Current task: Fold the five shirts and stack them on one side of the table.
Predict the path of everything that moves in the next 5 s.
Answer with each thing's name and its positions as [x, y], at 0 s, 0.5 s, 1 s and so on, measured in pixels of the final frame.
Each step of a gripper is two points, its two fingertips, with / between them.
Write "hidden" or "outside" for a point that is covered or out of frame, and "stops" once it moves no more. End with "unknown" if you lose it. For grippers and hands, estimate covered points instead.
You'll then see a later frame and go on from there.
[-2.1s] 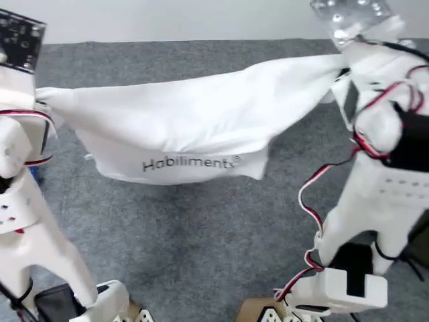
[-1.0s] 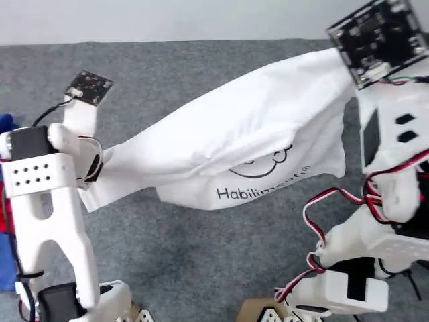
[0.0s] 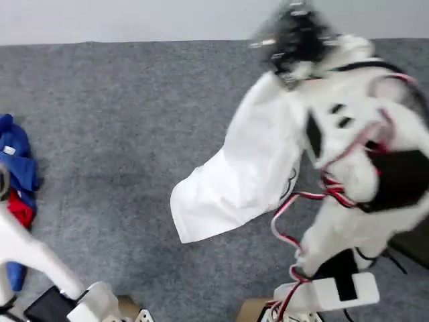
white printed T-shirt: [249, 166] [205, 192] [196, 209] [197, 209] [198, 208] [198, 208] [199, 208] [194, 207] [185, 199] [181, 195] [181, 197]
left gripper: outside outside outside outside [84, 213]/[99, 216] [92, 215]/[106, 216] [107, 211]/[119, 213] [99, 201]/[105, 203] [87, 175]/[91, 177] [82, 167]/[87, 168] [83, 174]/[88, 175]
right gripper: [295, 84]/[290, 88] [145, 146]/[143, 151] [127, 187]/[124, 192] [213, 157]/[205, 159] [300, 127]/[287, 125] [319, 138]/[308, 130] [319, 138]/[308, 130] [319, 139]/[307, 131] [282, 154]/[269, 147] [258, 162]/[244, 155] [247, 164]/[233, 156]

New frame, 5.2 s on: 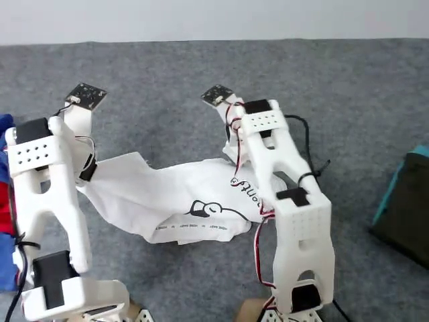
white printed T-shirt: [181, 197] [182, 197] [184, 185] [177, 149] [150, 131] [69, 173] [82, 171] [90, 189] [94, 189] stops
left gripper: [84, 176]/[88, 178] [84, 176]/[88, 178] [76, 157]/[81, 158] [53, 99]/[58, 100] [30, 52]/[36, 53] [11, 57]/[16, 58] [6, 110]/[11, 112] [15, 173]/[20, 175] [26, 182]/[31, 184] stops
right gripper: [243, 164]/[229, 156] [236, 156]/[231, 155] [240, 120]/[235, 119] [301, 79]/[295, 80] [353, 53]/[346, 57] [354, 85]/[343, 88] [287, 101]/[273, 100] [198, 161]/[188, 167] [148, 195]/[142, 212] [136, 204]/[131, 221] [136, 201]/[132, 211]

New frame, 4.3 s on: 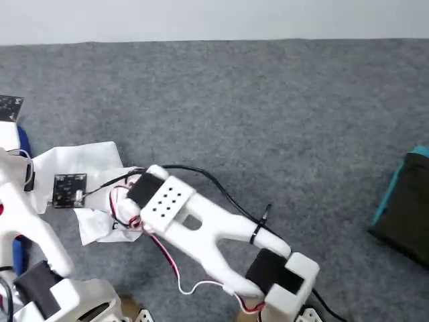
white printed T-shirt: [94, 189] [95, 189] [95, 188] [110, 161] [125, 134] [142, 106] [184, 106] [191, 153] [190, 166] [195, 169] [202, 161]
left gripper: [26, 182]/[31, 184] [26, 182]/[31, 184] [25, 181]/[30, 183] [17, 130]/[22, 132] [9, 80]/[14, 81] [0, 38]/[3, 42] outside outside [57, 82]/[62, 84] [81, 79]/[86, 81] [107, 74]/[113, 76]
right gripper: [136, 205]/[131, 225] [136, 202]/[132, 215] [135, 200]/[133, 205] [186, 146]/[182, 151] [236, 93]/[231, 97] [290, 39]/[284, 42] [392, 46]/[385, 46] [406, 94]/[397, 94] [354, 127]/[347, 129] [315, 133]/[309, 136] [298, 96]/[293, 99]

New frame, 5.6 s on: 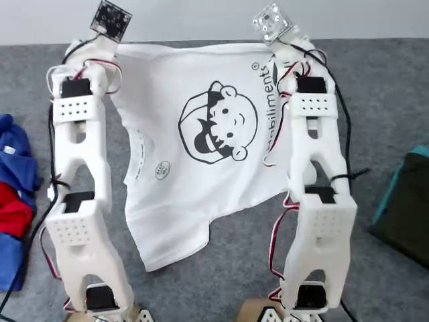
white printed T-shirt: [196, 138] [197, 148] [198, 167] [201, 169] [199, 140] [184, 123] [166, 137] [148, 158] [149, 185] [181, 198] [195, 197]
left gripper: [104, 59]/[109, 61] [102, 82]/[107, 85] [119, 110]/[123, 114] [118, 134]/[122, 138] [83, 77]/[88, 80] [26, 38]/[31, 40] [8, 48]/[12, 51] [1, 68]/[4, 72] [0, 90]/[6, 93] [64, 101]/[70, 103] [101, 114]/[106, 117]
right gripper: [280, 56]/[274, 59] [281, 74]/[276, 77] [291, 100]/[286, 101] [299, 98]/[294, 100] [329, 67]/[324, 69] [343, 92]/[338, 95] [342, 135]/[336, 137] [339, 179]/[333, 180] [332, 185]/[326, 187] [317, 177]/[311, 180] [306, 156]/[300, 159]

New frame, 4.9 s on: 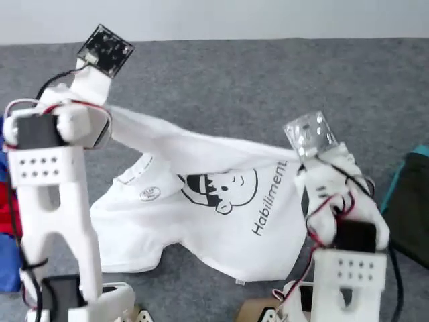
white printed T-shirt: [194, 201] [196, 181] [198, 149] [198, 166] [196, 179] [194, 188] [194, 192] [194, 193] [199, 194] stops
left gripper: [98, 119]/[103, 123] [115, 92]/[120, 95] [115, 55]/[120, 58] [113, 88]/[117, 92] [114, 117]/[118, 122] [114, 164]/[119, 169] [111, 203]/[115, 207] [113, 207]/[117, 219] [112, 198]/[116, 210] [120, 179]/[128, 179] [132, 165]/[144, 160]
right gripper: [307, 165]/[302, 168] [300, 121]/[295, 123] [300, 81]/[294, 84] [294, 109]/[289, 111] [291, 137]/[285, 138] [293, 171]/[288, 171] [293, 197]/[289, 195] [302, 199]/[292, 201] [307, 181]/[295, 178] [305, 170]/[291, 165] [303, 163]/[288, 159]

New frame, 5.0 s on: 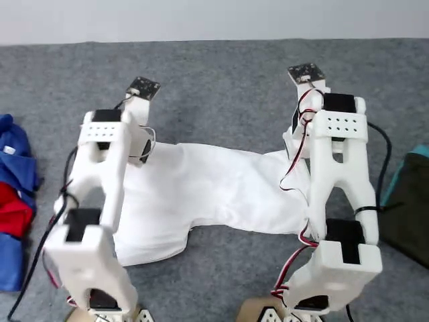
white printed T-shirt: [200, 194] [200, 194] [201, 194] [204, 193] [206, 193] [208, 192] [209, 192] [209, 192] [209, 192] [210, 191] [212, 190]
left gripper: [133, 164]/[145, 160] [134, 166]/[145, 163] [135, 166]/[145, 165] [135, 166]/[145, 165] [135, 166]/[145, 165] [135, 166]/[145, 165] [139, 153]/[150, 152] [135, 160]/[146, 157] [133, 208]/[145, 207] [132, 237]/[143, 238] [131, 247]/[138, 250]
right gripper: [303, 162]/[288, 158] [292, 162]/[283, 160] [291, 162]/[285, 160] [301, 160]/[295, 159] [309, 154]/[301, 152] [317, 146]/[305, 142] [317, 152]/[304, 151] [314, 165]/[301, 165] [304, 192]/[293, 192] [303, 194]/[294, 193] [308, 177]/[301, 176]

